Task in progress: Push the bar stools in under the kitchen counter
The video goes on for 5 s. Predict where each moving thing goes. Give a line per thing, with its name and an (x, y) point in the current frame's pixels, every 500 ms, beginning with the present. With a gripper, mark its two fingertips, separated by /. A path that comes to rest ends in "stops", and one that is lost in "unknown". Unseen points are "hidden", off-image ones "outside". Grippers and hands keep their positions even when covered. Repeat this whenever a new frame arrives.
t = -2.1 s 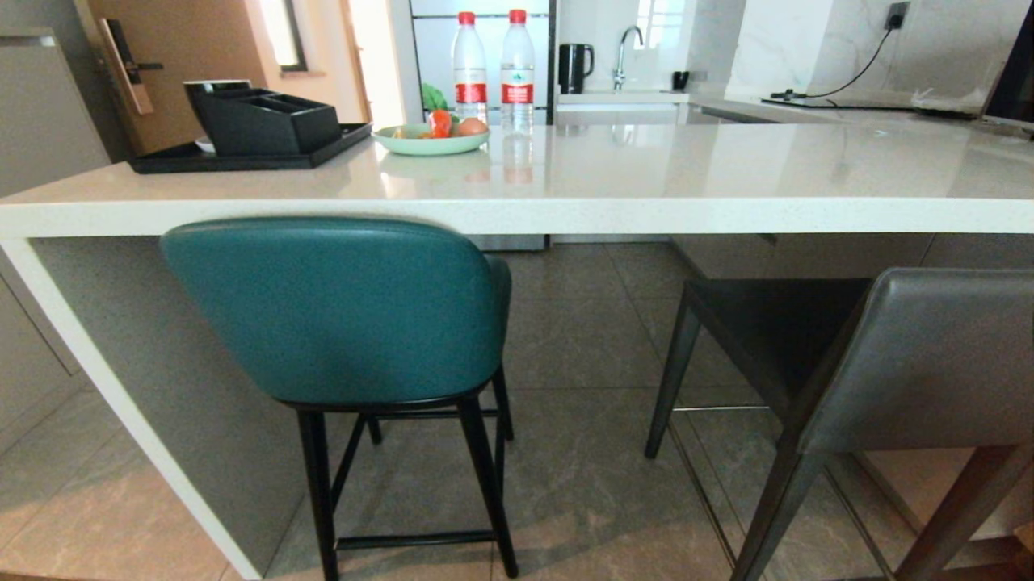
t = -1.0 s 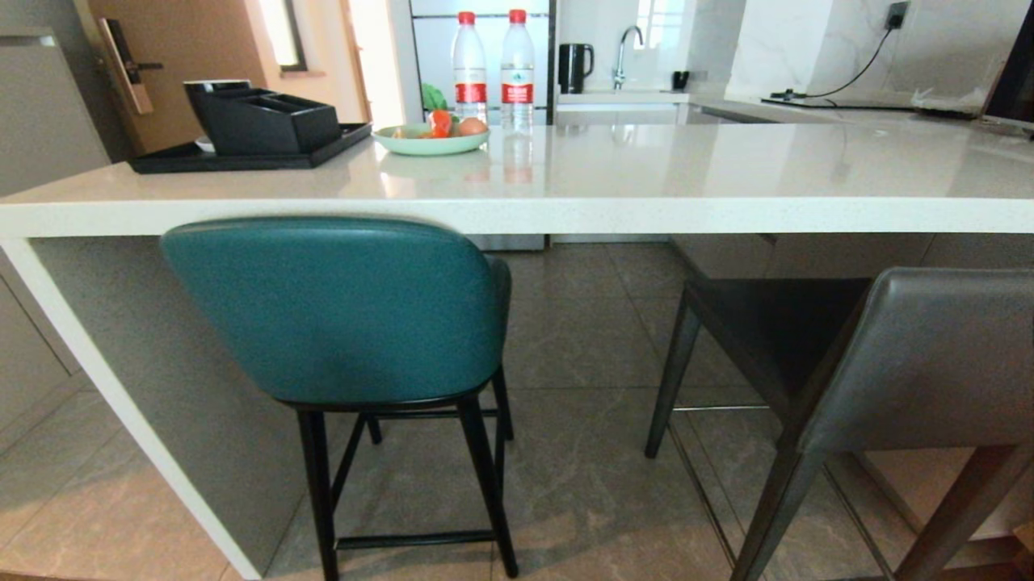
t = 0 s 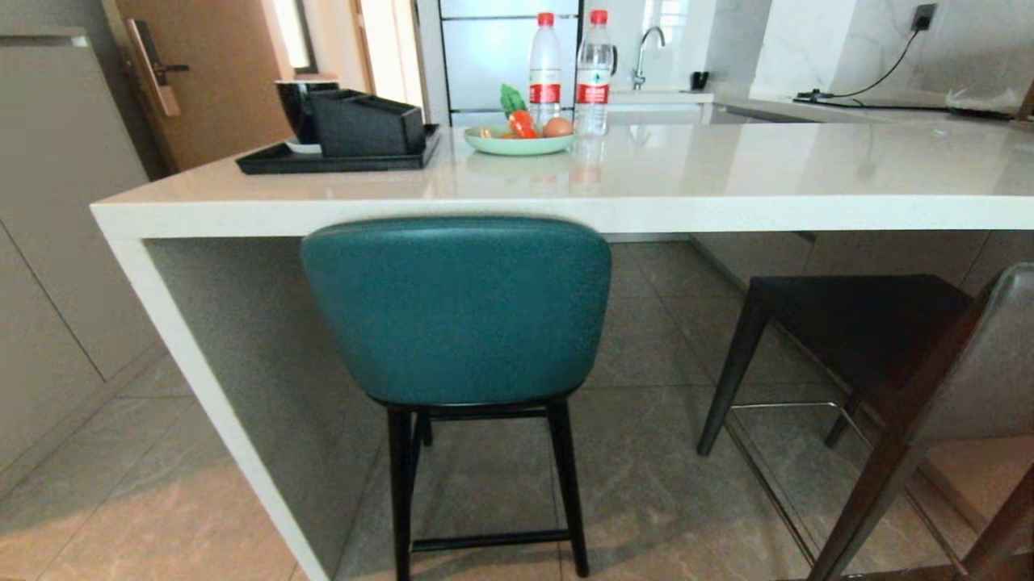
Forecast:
teal bar stool with black legs: (464, 358) (532, 358) (538, 357) (538, 357) (538, 357) (540, 368) (547, 399) (551, 413) stops
robot's left gripper: outside outside outside outside outside outside outside outside outside outside (116, 459)/(118, 461)

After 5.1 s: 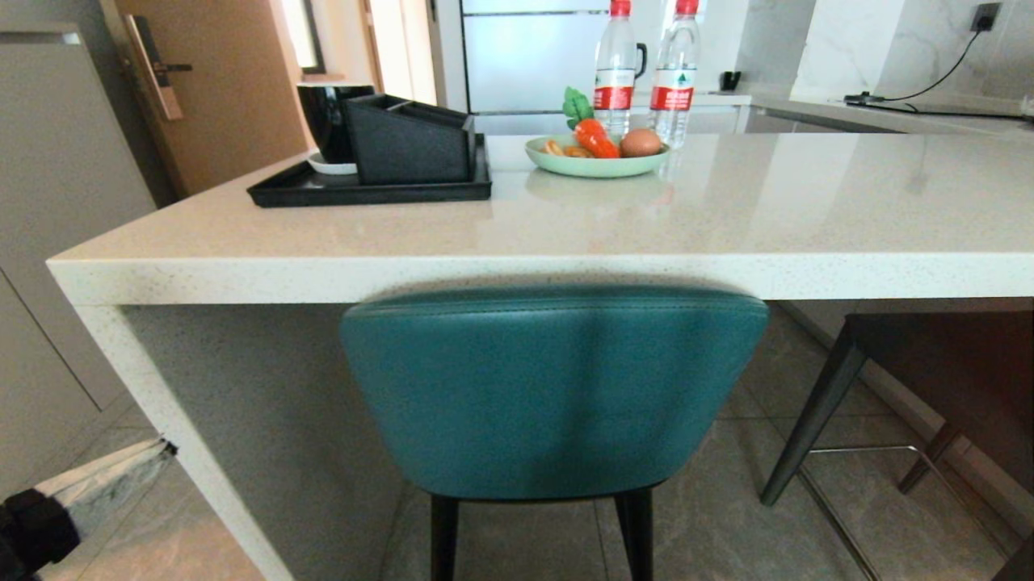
robot's left gripper: (169, 429)/(171, 431) (297, 385)/(300, 386) (340, 361)/(343, 361) (362, 352)/(364, 353) (364, 347)/(366, 347) (374, 348)/(377, 348) (370, 351)/(373, 351) (371, 381)/(374, 381) (361, 370)/(363, 370) (361, 373)/(363, 373) (347, 364)/(349, 364)
robot's right gripper: outside (1016, 501)/(1019, 501) (937, 440)/(940, 439) (871, 393)/(873, 392) (786, 368)/(788, 367) (760, 370)/(762, 369) (741, 390)/(743, 388) (738, 424)/(740, 422) (748, 396)/(750, 396) (712, 386)/(714, 385) (726, 365)/(728, 364)

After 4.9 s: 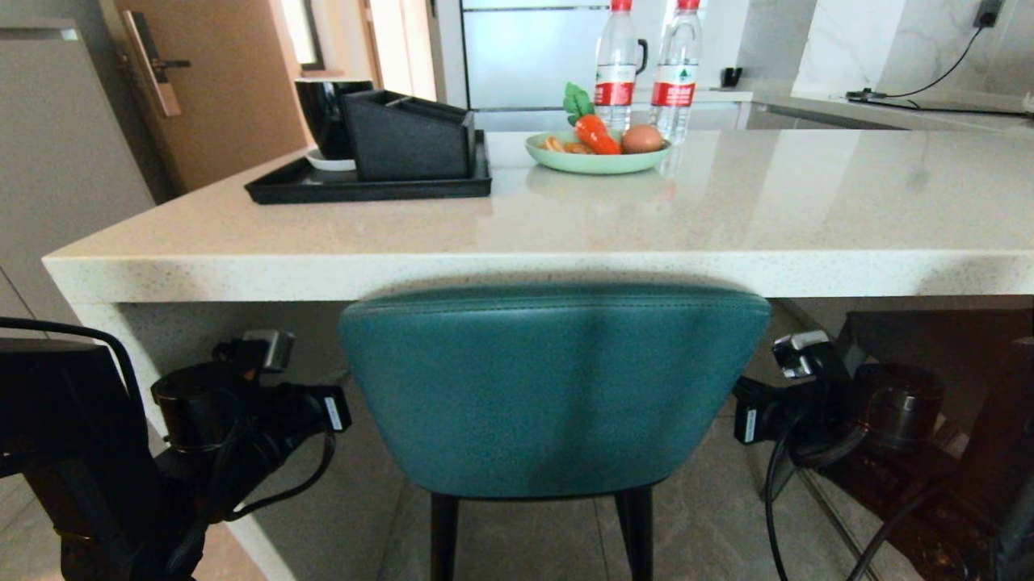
teal bar stool with black legs: (551, 410) (542, 410) (538, 412) (535, 413) (539, 412) (553, 400) (552, 383) (551, 379) (551, 379) (549, 380) (517, 384)
robot's left gripper: (347, 365)/(349, 365) (366, 360)/(368, 360) (381, 368)/(383, 368) (385, 376)/(387, 377) (384, 376)/(386, 376) (405, 381)/(407, 382) (408, 380)/(410, 380) (397, 380)/(399, 380) (378, 386)/(380, 386) stops
robot's right gripper: (727, 370)/(729, 369) (690, 357)/(692, 356) (673, 363)/(675, 362) (678, 370)/(680, 369) (681, 369)/(683, 368) (682, 369)/(684, 368) (680, 371)/(682, 370) (727, 365)/(729, 365) (741, 307)/(743, 307) (689, 280)/(691, 280) (653, 290)/(655, 290)

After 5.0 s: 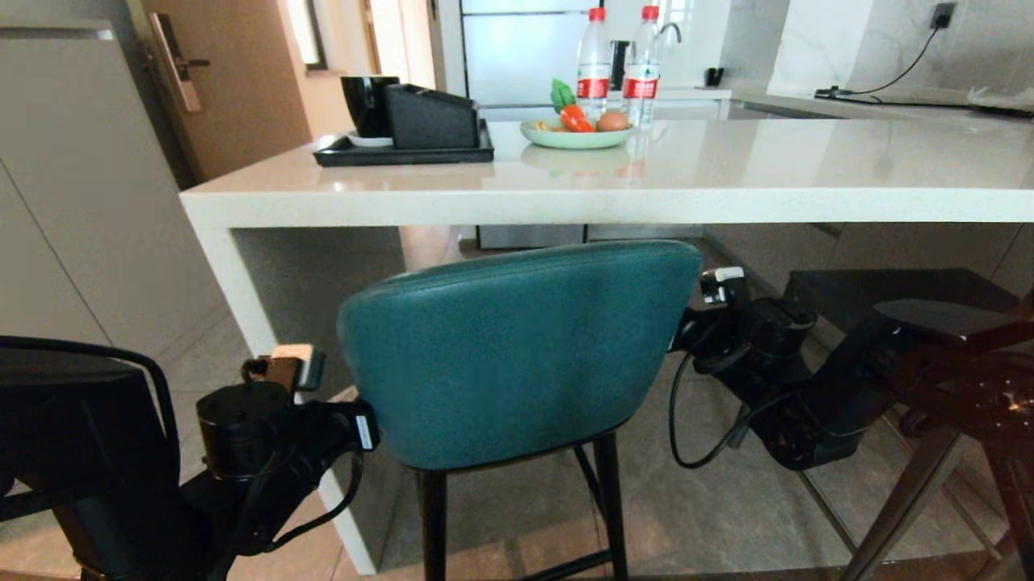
robot's left gripper: (374, 382)/(376, 382) (376, 383)/(378, 383) (378, 377)/(380, 377) (375, 375)/(377, 375) (360, 374)/(362, 374) (357, 362)/(360, 362) (351, 354)/(353, 354) (328, 346)/(330, 346) (343, 322)/(345, 322) (368, 318)/(370, 318) (373, 323)/(375, 323)
robot's right gripper: (653, 290)/(655, 290) (653, 300)/(655, 300) (656, 304)/(658, 304) (642, 334)/(644, 333) (709, 320)/(711, 320) (707, 276)/(708, 276) (652, 279)/(654, 278) (633, 276)/(635, 276) (632, 275)/(633, 274) (623, 287)/(625, 287) (619, 296)/(621, 296)

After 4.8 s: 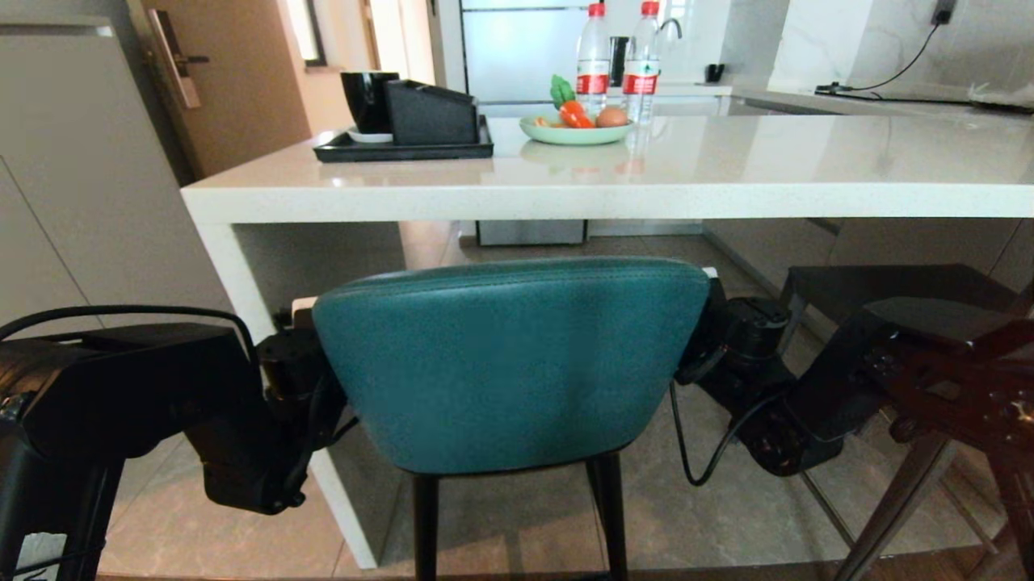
teal bar stool with black legs: (512, 391) (508, 406) (508, 412) (511, 412) (513, 412) (515, 416) stops
robot's left gripper: (374, 321)/(376, 321) (371, 335)/(373, 334) (368, 342)/(371, 342) (369, 341)/(371, 341) (368, 340)/(370, 340) (368, 340)/(370, 340) (372, 334)/(374, 334) (371, 339)/(373, 339) (322, 340)/(324, 340) (259, 370)/(262, 370) (150, 342)/(153, 342)
robot's right gripper: (620, 294)/(622, 294) (619, 300)/(621, 300) (620, 306)/(622, 306) (628, 307)/(630, 307) (631, 309)/(633, 308) (632, 310)/(634, 310) (634, 326)/(636, 326) (638, 319)/(640, 319) (673, 309)/(675, 308) (770, 323)/(772, 323) (923, 329)/(925, 328)

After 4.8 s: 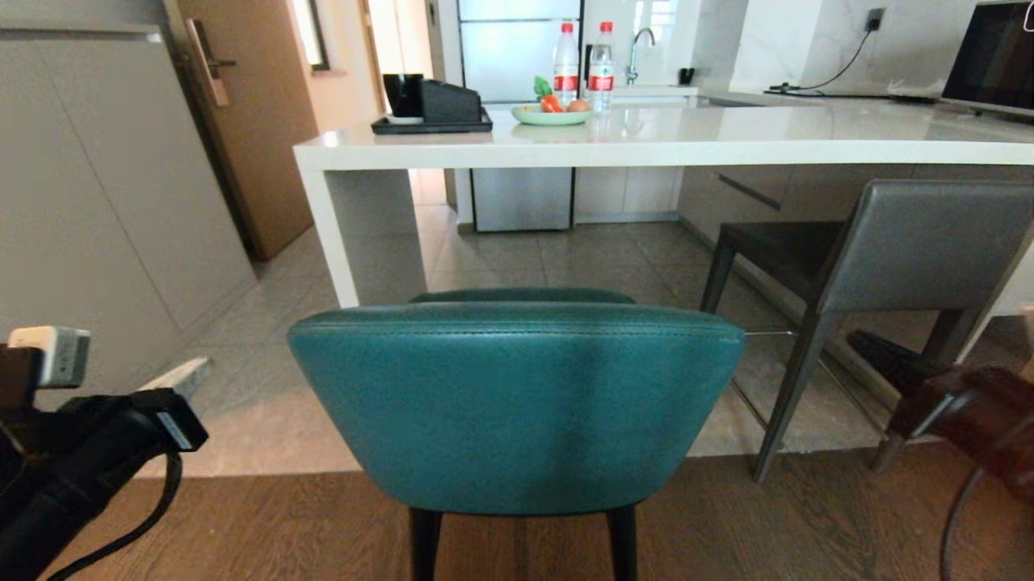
teal bar stool with black legs: (517, 421) (517, 421) (517, 421) (517, 421) (517, 421) (517, 421) (517, 421) (487, 421) (417, 421) (326, 420) (256, 419)
robot's left gripper: (206, 352)/(209, 352) (18, 325)/(22, 325) outside outside outside stops
robot's right gripper: (848, 326)/(850, 326) outside outside outside outside stops

